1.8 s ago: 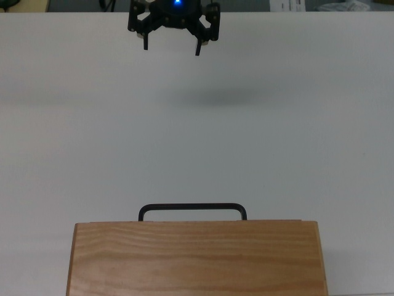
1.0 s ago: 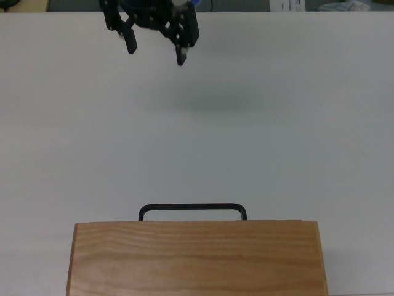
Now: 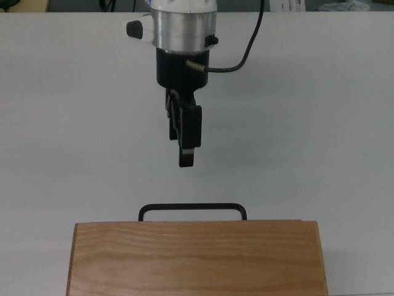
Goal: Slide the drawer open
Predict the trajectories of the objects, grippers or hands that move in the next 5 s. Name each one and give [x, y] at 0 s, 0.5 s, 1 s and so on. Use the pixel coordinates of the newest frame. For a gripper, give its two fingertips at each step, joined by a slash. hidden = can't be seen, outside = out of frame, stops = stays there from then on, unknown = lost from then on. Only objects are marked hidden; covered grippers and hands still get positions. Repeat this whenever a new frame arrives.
wooden drawer with black handle: [197, 291] [197, 291] [197, 291] [198, 283] [198, 276] [199, 243] [200, 214] [200, 189] [200, 168] [200, 156] [199, 157]
gripper: [178, 137]/[188, 161] [173, 176]/[181, 199] [183, 201]/[191, 219] [197, 214]/[199, 216] [200, 206]/[201, 209] [202, 180]/[203, 182] [202, 146]/[204, 148] [201, 124]/[202, 126] [200, 103]/[202, 104] [202, 92]/[203, 94] [197, 78]/[207, 91]

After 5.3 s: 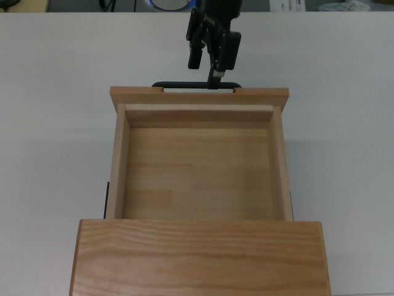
gripper: [197, 67]/[214, 85] [194, 50]/[230, 68] [177, 18]/[222, 24] [159, 3]/[204, 5] [148, 2]/[194, 5] [146, 4]/[192, 8] [146, 4]/[192, 7] outside outside [152, 2]/[199, 4] [152, 2]/[199, 4]

